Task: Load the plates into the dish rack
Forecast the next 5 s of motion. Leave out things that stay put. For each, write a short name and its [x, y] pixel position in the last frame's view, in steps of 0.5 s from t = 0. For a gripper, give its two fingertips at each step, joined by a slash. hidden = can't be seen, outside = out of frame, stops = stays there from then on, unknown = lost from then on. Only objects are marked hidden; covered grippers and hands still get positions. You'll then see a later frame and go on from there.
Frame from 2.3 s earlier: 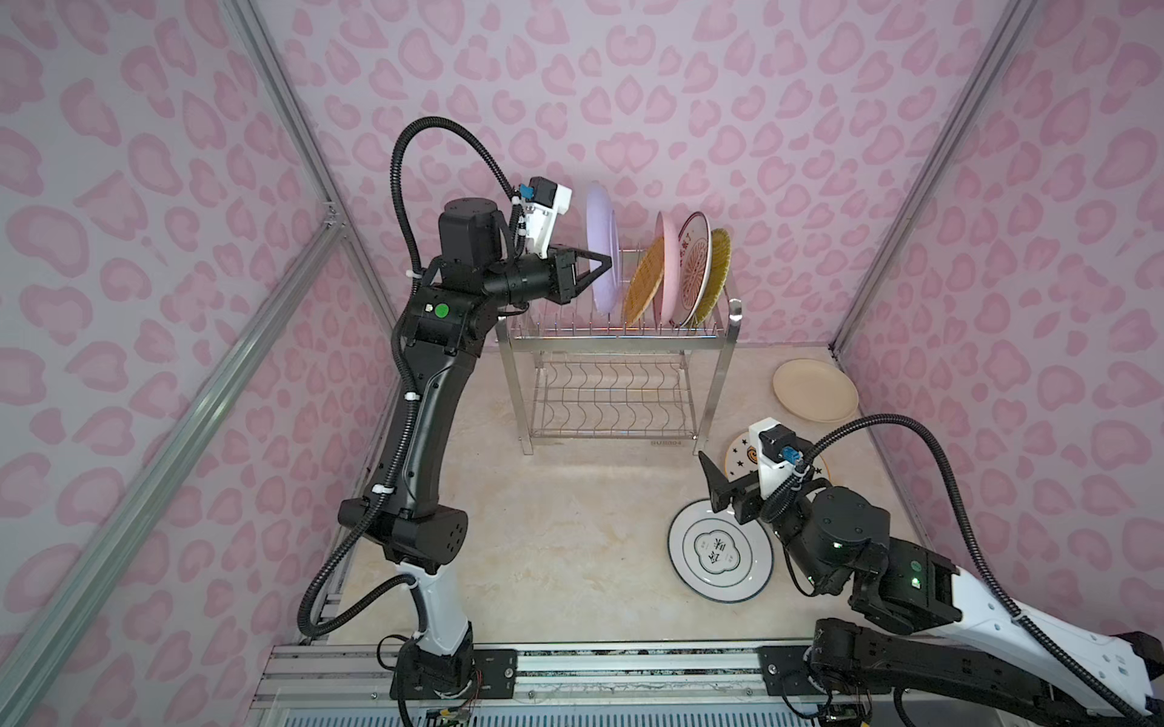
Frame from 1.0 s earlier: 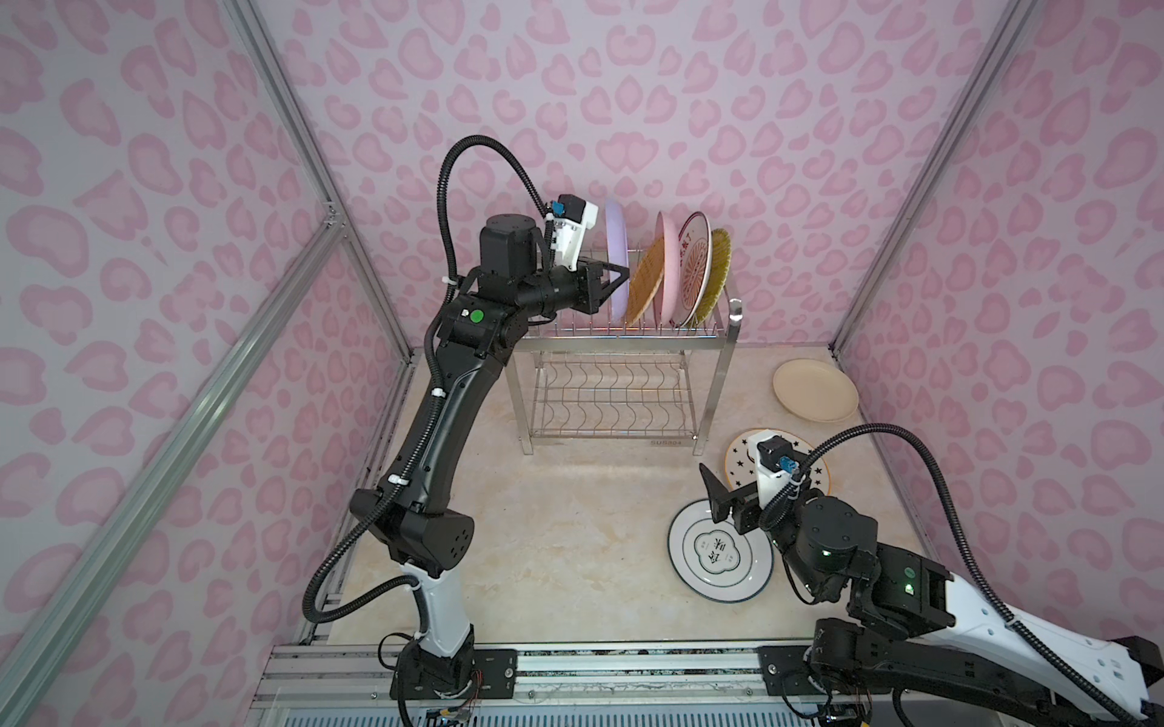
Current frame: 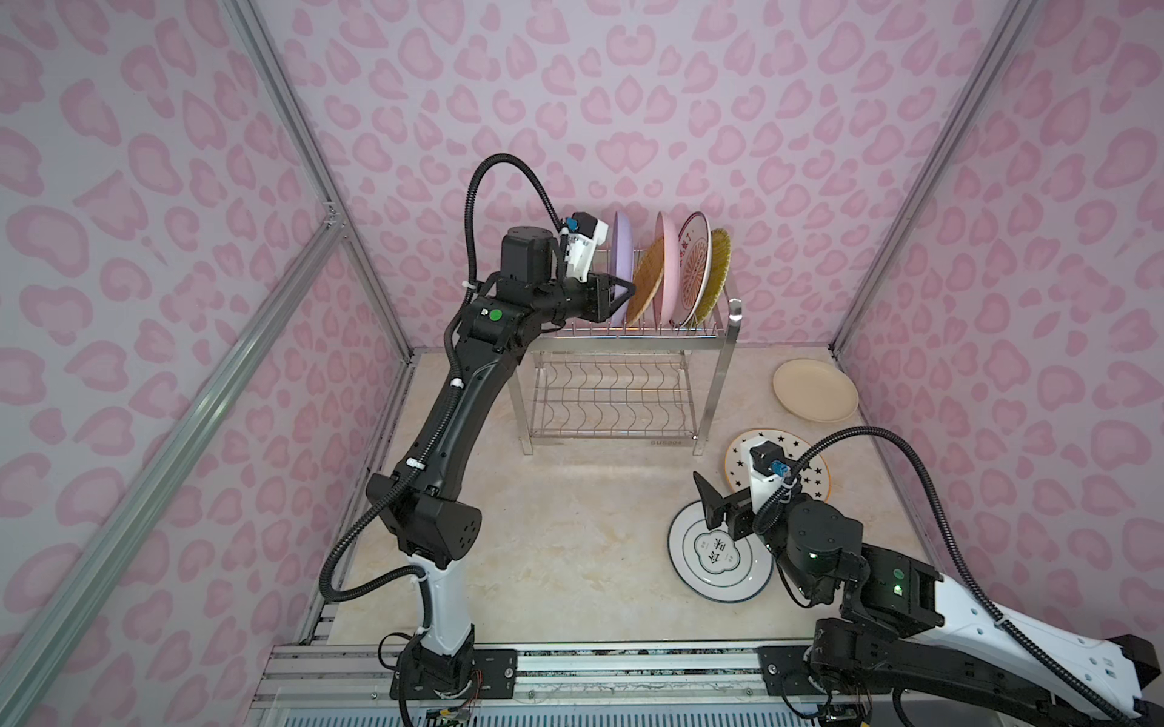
white plate with dark rim: [720, 549] [720, 549] [720, 549] [720, 549] [714, 546] [706, 543] [693, 540] [691, 519] [688, 497] [686, 479] [684, 474]
robot's left gripper: [626, 287]/[635, 288] [609, 270]/[636, 275] [571, 308]/[605, 316] [545, 428]/[575, 439] [547, 452]/[576, 459] [547, 451]/[576, 458] [546, 453]/[575, 460] [544, 459]/[573, 465] [604, 484]/[632, 505] [662, 499]/[680, 544] [679, 499]/[689, 535]
robot's right gripper: [696, 473]/[751, 450] [707, 472]/[763, 451] [738, 473]/[792, 472] [754, 520]/[787, 544] [752, 524]/[766, 541] [738, 531]/[755, 545] [727, 531]/[737, 538] [724, 528]/[725, 529] [735, 493]/[737, 494] [727, 474]/[729, 475] [729, 464]/[731, 465]

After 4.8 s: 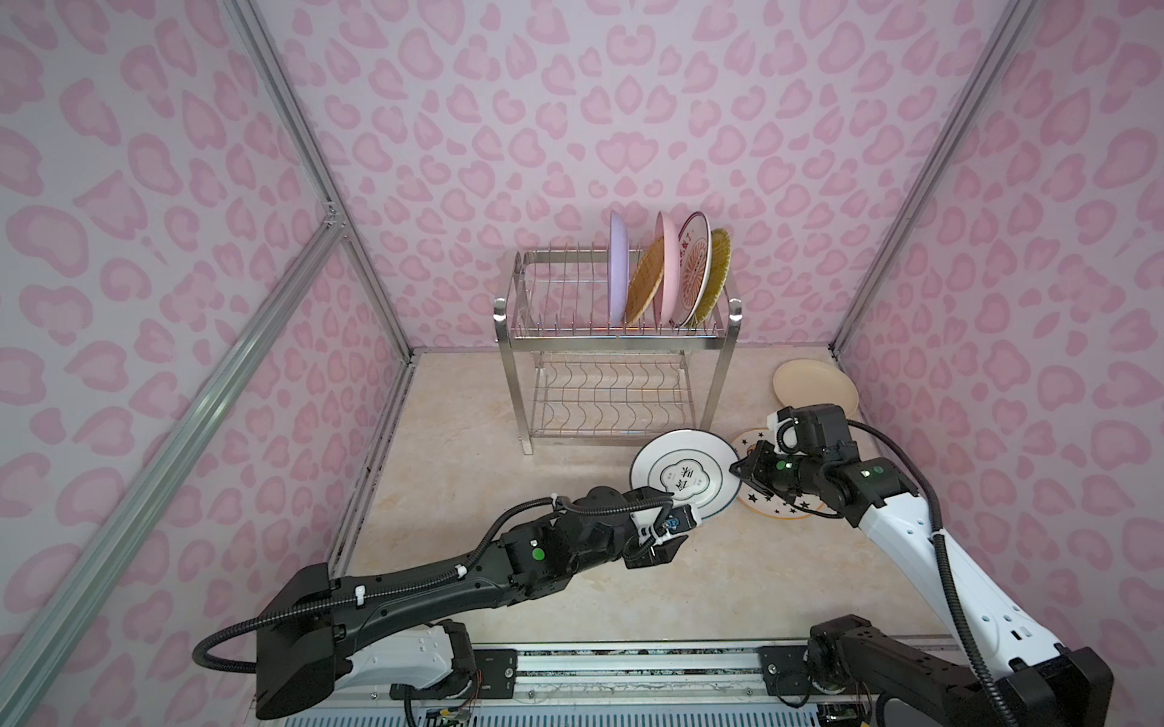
white plate with dark rim: [686, 476] [680, 471] [680, 471] [682, 474] [672, 473] [637, 438] [560, 347] [547, 273] [571, 252] [579, 255] [588, 256]
robot's left gripper: [672, 495]/[685, 535] [683, 496]/[691, 521] [686, 496]/[691, 514] [691, 504]/[692, 507] [685, 500]/[686, 504] [648, 475]/[652, 479] [544, 375]/[549, 377] [544, 263]/[548, 263] [570, 243]/[574, 243] [579, 242]/[582, 241] [593, 244]/[596, 244]
robot's right gripper: [731, 469]/[732, 470] [728, 464]/[729, 465] [727, 463]/[729, 464] [727, 461]/[728, 462] [719, 443]/[749, 469] [749, 433]/[776, 450] [738, 440]/[759, 455] [731, 452]/[752, 464] [727, 462]/[748, 474] [717, 472]/[739, 484] [717, 475]/[739, 488]

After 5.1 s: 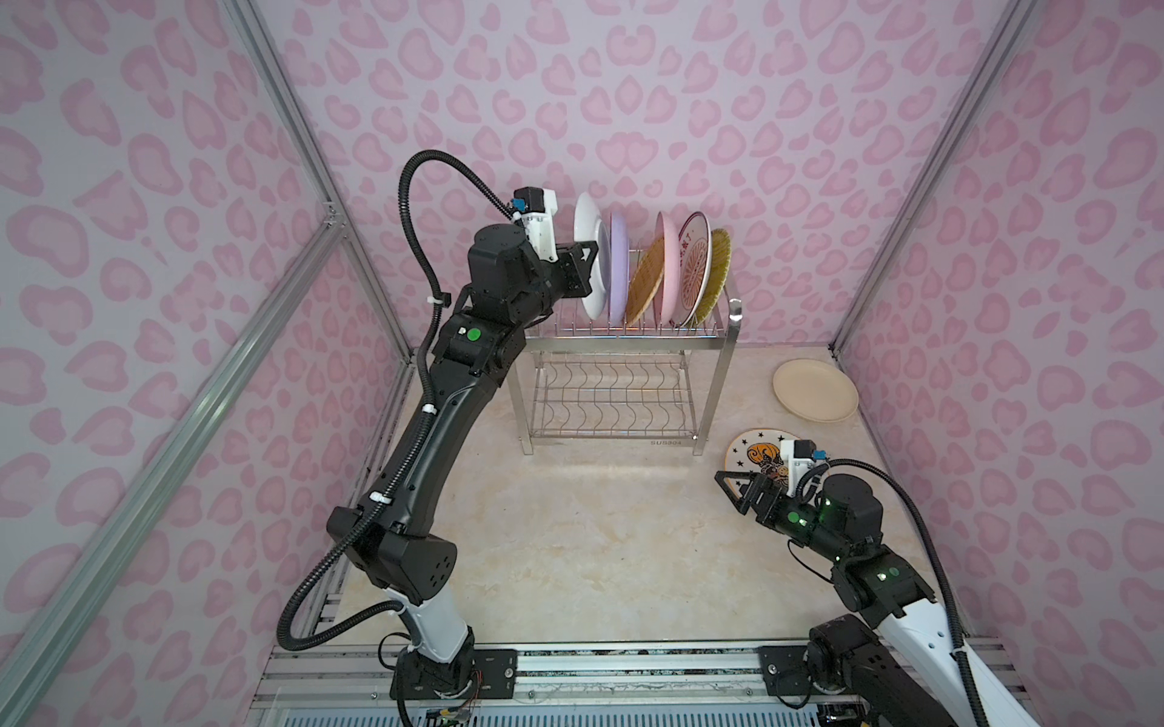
white plate with dark rim: [589, 256] [593, 265] [593, 268] [591, 269] [594, 269] [602, 269] stops
robot's left gripper: [593, 245]/[597, 245] [596, 253]/[600, 253] [597, 258]/[601, 258] [594, 261]/[600, 260] [592, 262]/[609, 262] [584, 260]/[607, 260] [549, 242]/[575, 239] [511, 285]/[548, 280] [524, 384]/[557, 389] [529, 444]/[561, 459] [540, 471]/[567, 500]
robot's right gripper: [717, 475]/[739, 488] [716, 475]/[738, 488] [716, 476]/[738, 489] [716, 477]/[738, 491] [717, 479]/[738, 493] [718, 479]/[739, 493] [722, 473]/[746, 485] [737, 464]/[766, 482] [762, 482]/[793, 513] [784, 504]/[800, 537] [783, 492]/[792, 521]

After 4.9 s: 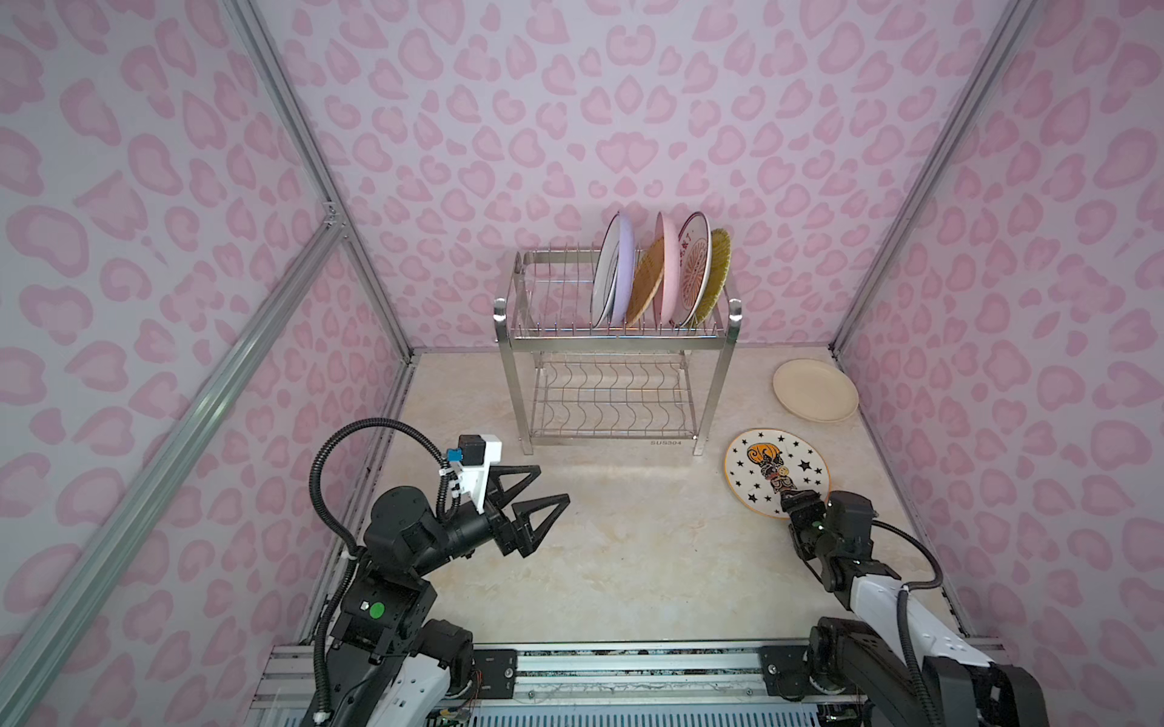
cream plate with stars: [777, 473] [769, 461] [763, 452] [760, 447] [784, 441] [805, 451] [799, 466] [775, 477] [751, 487] [698, 468] [657, 455]
robot's left gripper: [540, 469]/[567, 497] [539, 473]/[567, 502] [534, 474]/[565, 502] [532, 472]/[564, 499] [531, 471]/[563, 496] [530, 471]/[563, 496] [532, 471]/[564, 493] [533, 463]/[565, 476] [540, 461]/[569, 459] [556, 457]/[581, 446] [600, 441]/[621, 421]
robot's right gripper: [783, 494]/[793, 525] [780, 485]/[785, 509] [773, 489]/[774, 496] [773, 489]/[773, 491] [787, 489]/[787, 491] [821, 485]/[821, 487] [836, 485]/[839, 487] [828, 475]/[831, 476] [785, 494]/[788, 494] [731, 472]/[734, 471] [691, 469]/[694, 467]

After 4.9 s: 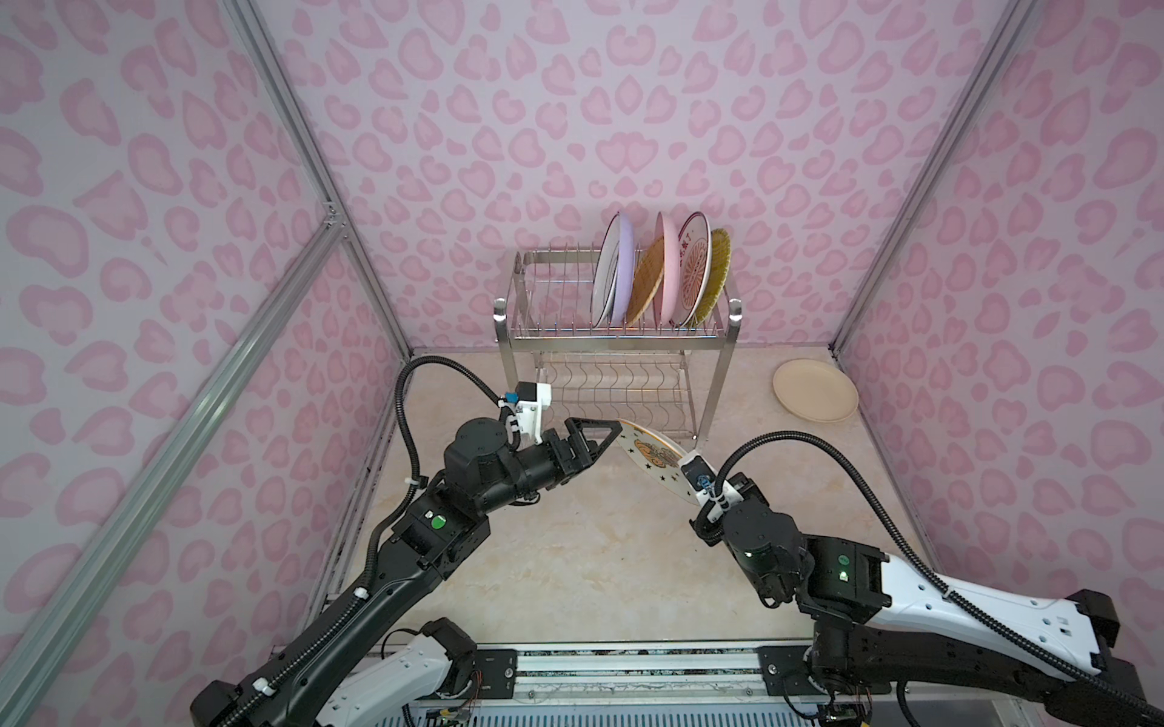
cream plate with stars: [660, 456] [642, 453] [641, 453] [640, 453] [624, 453] [591, 455] [556, 453] [540, 364] [535, 261] [565, 235] [573, 239]
robot's left gripper: [597, 443]/[619, 426] [600, 456]/[613, 427] [613, 450]/[616, 436] [616, 443]/[617, 440] [606, 444]/[607, 441] [577, 454]/[578, 452] [527, 458]/[529, 459] [523, 361]/[527, 363] [533, 237]/[537, 238] [550, 203]/[554, 203] [560, 213]/[564, 212]
robot's right gripper: [697, 468]/[700, 466] [673, 467]/[675, 465] [664, 465]/[666, 462] [666, 469]/[668, 467] [655, 492]/[692, 460] [689, 480]/[745, 446] [674, 496]/[715, 466] [672, 518]/[702, 483] [675, 522]/[704, 489] stops

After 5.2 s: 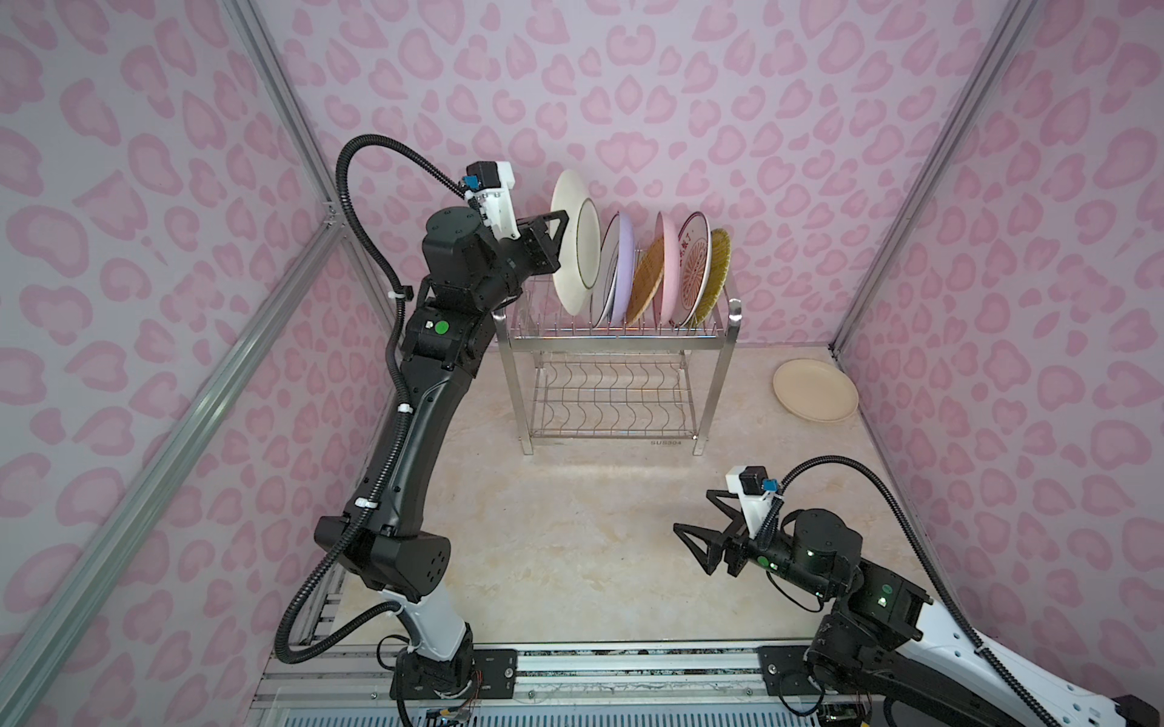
robot's left gripper: [561, 214]/[564, 213] [563, 227]/[567, 227] [557, 220]/[560, 220] [556, 218]/[560, 218] [565, 231]/[568, 230] [581, 217]/[585, 217] [588, 229]/[592, 229] stops
robot's right gripper: [675, 526]/[705, 495] [673, 527]/[704, 497] [670, 526]/[701, 497] [665, 524]/[696, 496] [645, 520]/[677, 495] stops

